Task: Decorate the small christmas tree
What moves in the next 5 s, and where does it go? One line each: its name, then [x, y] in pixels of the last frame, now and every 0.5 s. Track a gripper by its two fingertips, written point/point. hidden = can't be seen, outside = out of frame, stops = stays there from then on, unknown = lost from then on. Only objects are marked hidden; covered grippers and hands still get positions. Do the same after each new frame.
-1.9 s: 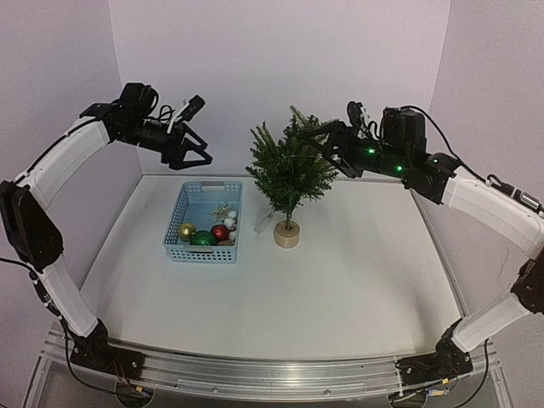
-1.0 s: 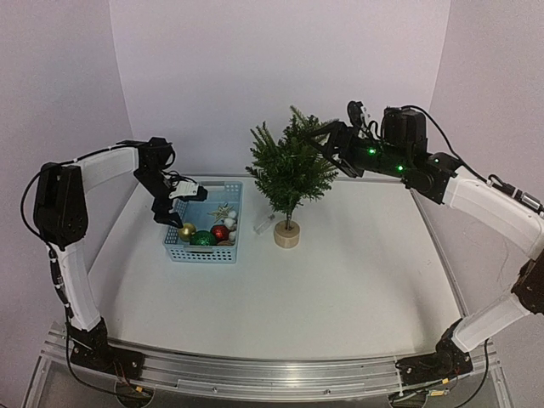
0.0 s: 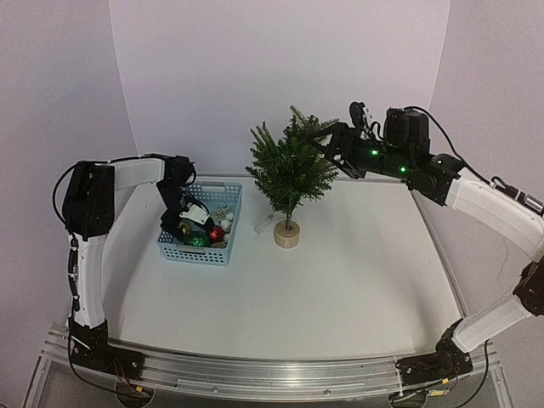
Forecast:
gold ball ornament: [183, 229] [185, 220] [188, 211] [196, 190] [215, 159] [234, 128] [243, 133] [247, 137] [240, 139] [234, 138] [237, 144]
robot's left gripper: [195, 222]/[182, 241] [190, 227]/[178, 242] [191, 221]/[183, 233] [199, 184]/[194, 199] [223, 133]/[221, 151] [240, 119]/[238, 139] [247, 135]/[245, 154] [253, 128]/[252, 147] [242, 133]/[246, 148] [236, 130]/[243, 142] [240, 139]/[246, 151]

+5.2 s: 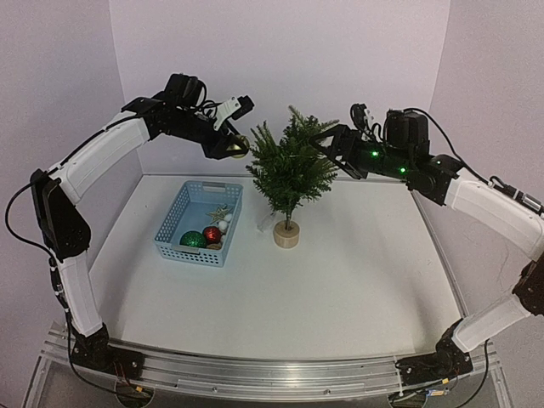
gold ball ornament: [238, 146] [239, 156] [237, 157] [241, 157] [240, 159] [240, 164] [243, 169] [246, 175] [249, 179] stops
robot's left gripper: [240, 139]/[246, 151] [242, 150]/[247, 162] [240, 150]/[246, 161] [242, 147]/[247, 158] [242, 152]/[247, 163] [243, 158]/[248, 169] [246, 163]/[251, 174] [245, 167]/[253, 183] [236, 157]/[246, 181] [203, 154]/[210, 173] [181, 212]/[195, 230]

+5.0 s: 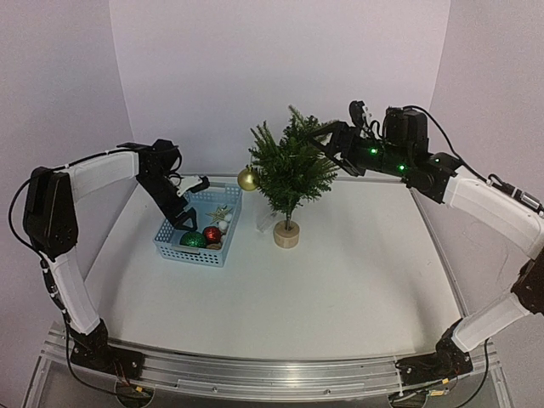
green glitter ball ornament: [193, 243] [193, 243] [191, 243] [191, 233] [193, 168] [210, 99] [236, 103] [235, 117] [230, 117] [230, 109] [229, 114]
robot's left gripper: [181, 212]/[195, 230] [187, 224]/[201, 242] [189, 237]/[200, 250] [189, 226]/[200, 237] [189, 160]/[202, 173] [207, 86]/[220, 101] [234, 91]/[245, 106] [230, 108]/[241, 121] [226, 107]/[236, 120] [226, 99]/[236, 112] [225, 106]/[235, 119]

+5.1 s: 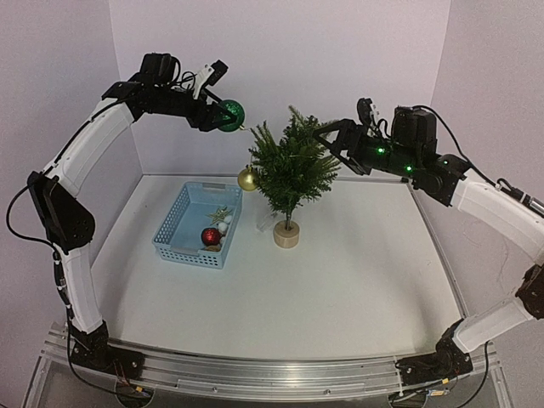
green glitter ball ornament: [229, 116] [229, 118] [230, 120] [233, 121] [234, 120] [236, 119] [239, 124] [240, 130] [241, 137] [241, 139] [242, 145]
robot's left gripper: [225, 106]/[235, 119] [226, 105]/[236, 119] [226, 111]/[237, 125] [229, 114]/[239, 127] [229, 109]/[239, 122] [231, 110]/[242, 123] [236, 112]/[247, 125] [237, 121]/[247, 131] [236, 130]/[245, 136] [236, 133]/[246, 138] [236, 134]/[247, 140]

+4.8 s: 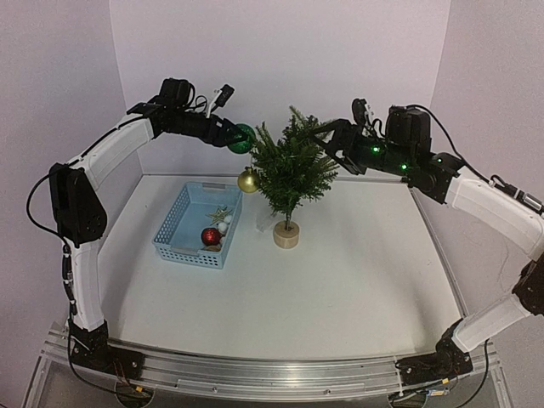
green glitter ball ornament: [241, 139] [246, 157] [246, 157] [246, 157] [246, 157] [246, 157] [246, 157] [246, 157] [246, 157] [246, 157] hidden
red ball ornament: [211, 236] [211, 236] [211, 236] [211, 236] [211, 236] [211, 236] [210, 233] [205, 221] [182, 166] [165, 131] [159, 156]
robot's left gripper: [236, 133]/[247, 138] [236, 134]/[247, 140] [228, 132]/[239, 142] [196, 140]/[206, 150] [194, 213]/[203, 230] [204, 227]/[210, 242] [208, 228]/[213, 239] [204, 220]/[208, 229] [187, 159]/[196, 165] [157, 129]/[166, 126] [153, 161]/[156, 148]
robot's right gripper: [310, 135]/[326, 151] [310, 134]/[326, 150] [310, 134]/[327, 150] [318, 130]/[336, 146] [326, 130]/[346, 147] [326, 131]/[346, 148] [326, 133]/[346, 149] [326, 135]/[345, 150] [322, 115]/[338, 132] [207, 107]/[227, 129] [147, 178]/[180, 184]

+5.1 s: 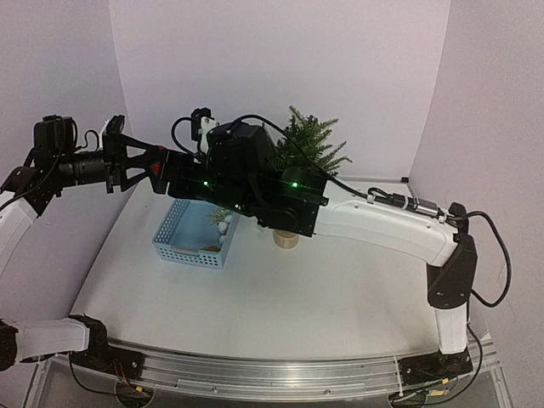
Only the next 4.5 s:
red ball ornament: [158, 161] [160, 161] [170, 166] [185, 171] [200, 177] [202, 183] [203, 189] [206, 191] [211, 174] hidden
robot's left gripper: [156, 167]/[159, 152] [159, 168]/[161, 152] [160, 169]/[161, 152] [161, 179]/[164, 150] [171, 182]/[167, 167] [205, 195]/[182, 188] [213, 199]/[202, 195] [213, 196]/[203, 191] [217, 177]/[211, 167] [212, 164]/[208, 151]
robot's right gripper: [150, 165]/[182, 171] [146, 173]/[176, 173] [148, 165]/[173, 164] [148, 181]/[172, 176] [192, 194]/[208, 169] [205, 211]/[209, 178] [205, 213]/[208, 180] [204, 209]/[209, 176] [193, 187]/[220, 140] [176, 170]/[212, 142]

